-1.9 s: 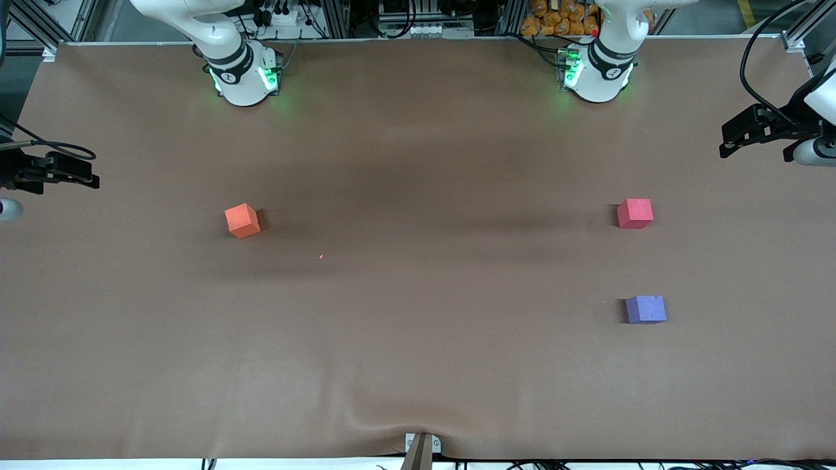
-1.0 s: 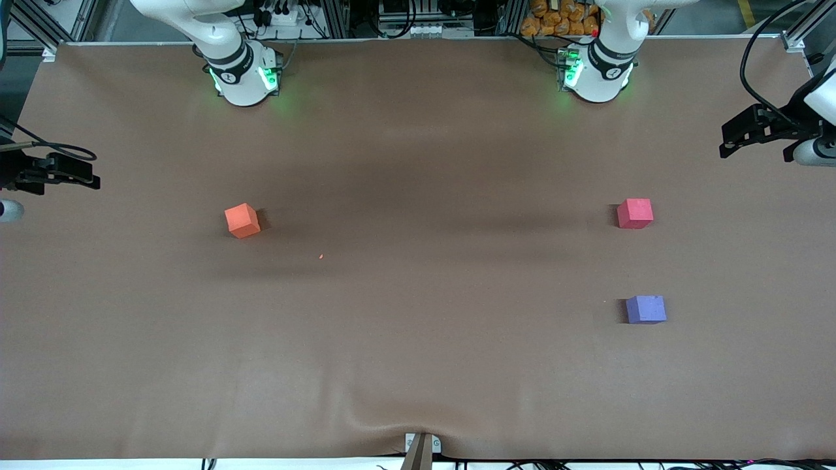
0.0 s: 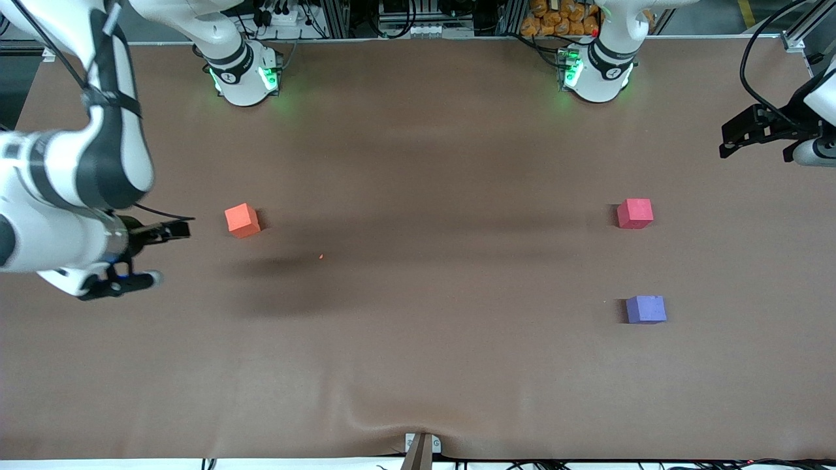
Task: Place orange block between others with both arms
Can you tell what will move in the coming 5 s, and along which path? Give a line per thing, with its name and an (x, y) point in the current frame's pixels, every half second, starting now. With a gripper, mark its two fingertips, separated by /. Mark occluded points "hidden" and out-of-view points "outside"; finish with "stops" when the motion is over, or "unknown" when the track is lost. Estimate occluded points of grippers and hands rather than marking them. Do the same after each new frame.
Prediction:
orange block: (242, 221) (242, 221) (242, 221) (242, 221) (242, 221) (242, 221) (243, 220) (244, 220) (247, 222) (267, 237) (306, 240)
robot's right gripper: (140, 241)/(184, 232) (184, 255)/(221, 243) (200, 248)/(233, 234) (212, 238)/(243, 225) (216, 232)/(246, 220) (219, 228)/(248, 217) (221, 227)/(250, 216) (227, 224)/(250, 214) (233, 225)/(252, 217) (253, 239)/(272, 232) (293, 240)/(312, 235)

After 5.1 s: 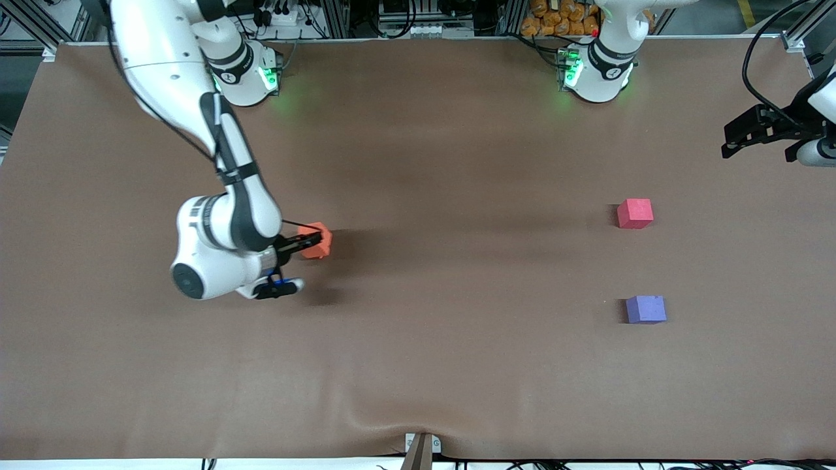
orange block: (313, 240) (358, 231) (380, 232) (387, 237) stops
robot's left gripper: (726, 154)/(784, 156) (726, 154)/(785, 156) (728, 154)/(786, 156) (728, 154)/(786, 156) (734, 155)/(792, 156) (729, 154)/(788, 157) (704, 153)/(760, 159) (695, 154)/(750, 161) (680, 152)/(734, 162) (624, 180)/(668, 192) (533, 207)/(575, 218)
robot's right gripper: (303, 239)/(323, 234) (349, 227)/(371, 227) (386, 216)/(409, 219) (378, 223)/(408, 229) (347, 229)/(379, 234) (286, 234)/(323, 238) (214, 217)/(257, 220) (153, 200)/(201, 197) (94, 199)/(143, 192) (55, 191)/(104, 182) (47, 189)/(95, 182)

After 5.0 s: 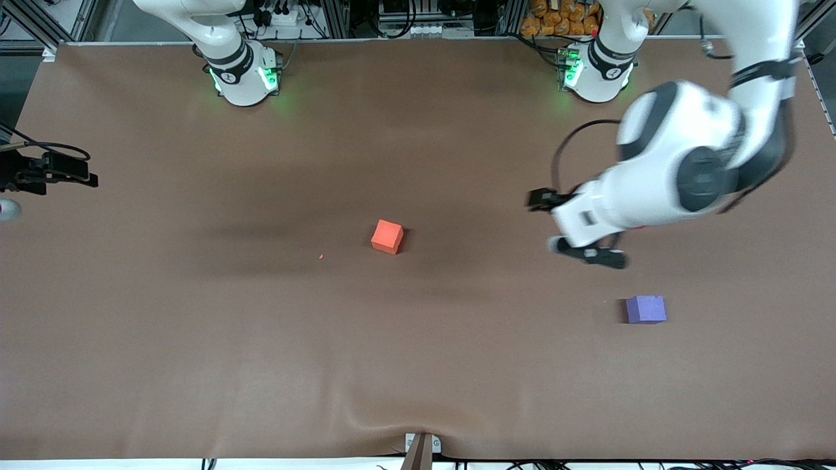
orange block: (387, 236) (387, 236) (387, 236) (387, 236) (387, 236) (387, 236) hidden hidden hidden hidden (645, 248)
robot's left gripper: (530, 207)/(571, 219) (426, 200)/(465, 210) (387, 208)/(423, 217) (376, 225)/(410, 233) (375, 225)/(408, 233) (372, 234)/(405, 240) (374, 235)/(394, 237) (414, 265)/(435, 261) (500, 293)/(521, 284) (579, 281)/(601, 272) (629, 252)/(652, 245)
robot's right gripper: (47, 189)/(95, 182) (39, 205)/(88, 198) (37, 209)/(87, 203) (41, 211)/(92, 203) (39, 197)/(91, 189) (39, 196)/(91, 189) (42, 196)/(94, 189) (38, 195)/(92, 189) stops

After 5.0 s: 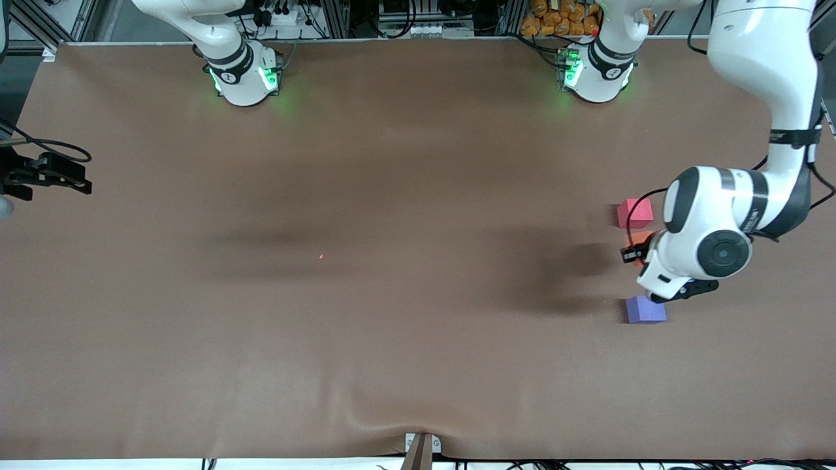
robot's left gripper: (630, 251)/(653, 245) (644, 247)/(666, 242) (636, 253)/(657, 249) (638, 261)/(657, 256) (634, 264)/(653, 260) (633, 266)/(653, 262) (633, 267)/(652, 263) (626, 270)/(660, 263) (642, 269)/(680, 262) (650, 226)/(698, 221) (666, 174)/(721, 171)

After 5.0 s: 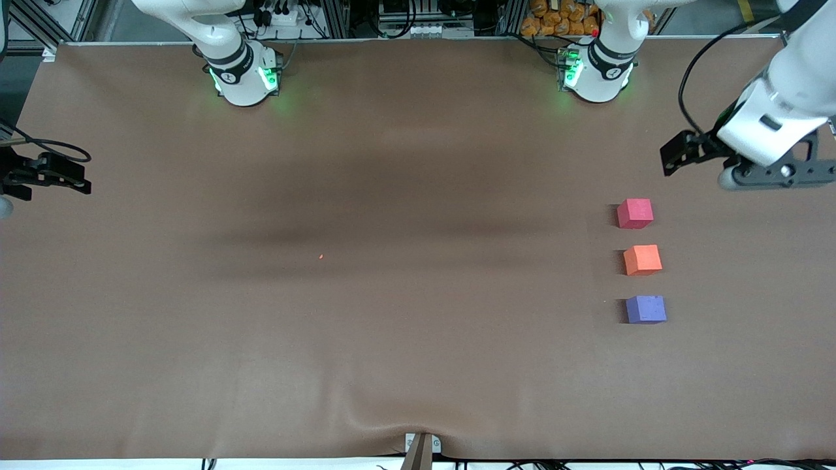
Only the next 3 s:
robot's left gripper: (667, 172)/(722, 170) (680, 148)/(737, 148) (699, 133)/(759, 134) (712, 123)/(772, 123) (713, 124)/(774, 123) (726, 126)/(786, 123) (725, 126)/(785, 124)
robot's right gripper: (32, 195)/(87, 189) (32, 195)/(87, 189) (32, 191)/(86, 185) (9, 168)/(68, 162) stops

